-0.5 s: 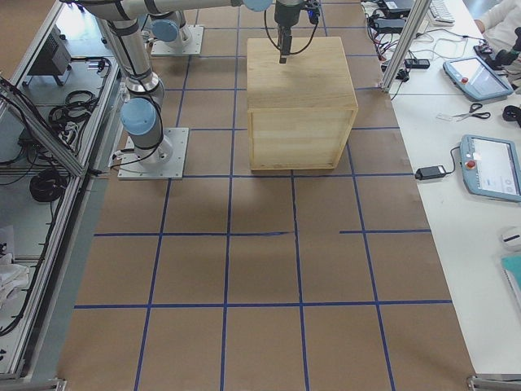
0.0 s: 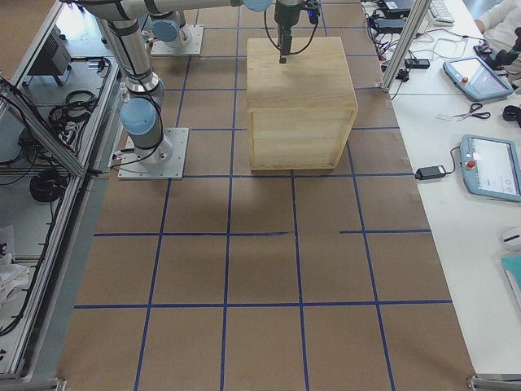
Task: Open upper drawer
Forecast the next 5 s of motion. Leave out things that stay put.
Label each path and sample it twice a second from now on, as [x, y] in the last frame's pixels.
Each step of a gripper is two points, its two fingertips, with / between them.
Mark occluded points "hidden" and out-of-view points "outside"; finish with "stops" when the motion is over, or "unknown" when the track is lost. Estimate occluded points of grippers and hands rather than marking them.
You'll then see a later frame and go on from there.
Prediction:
right gripper: [289, 23]/[289, 18] [289, 24]/[289, 19] [289, 25]/[289, 20] [289, 29]/[289, 24] [290, 39]/[290, 34] [291, 46]/[291, 42] [291, 50]/[291, 45] stops

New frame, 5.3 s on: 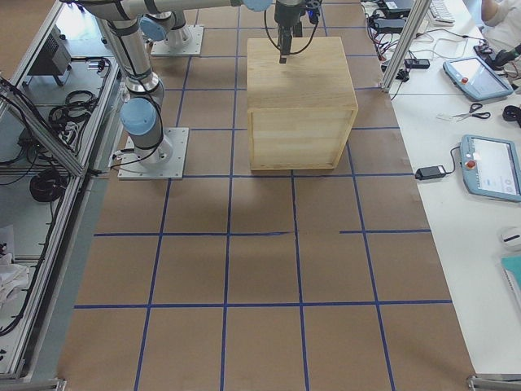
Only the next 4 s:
wooden upper drawer: hidden hidden [293, 49] [293, 45] [292, 38] [292, 31] stops
right gripper: [291, 53]/[291, 48] [291, 44]/[291, 39] [291, 35]/[291, 31] [290, 28]/[290, 23] [290, 21]/[290, 17] [289, 15]/[289, 11] stops

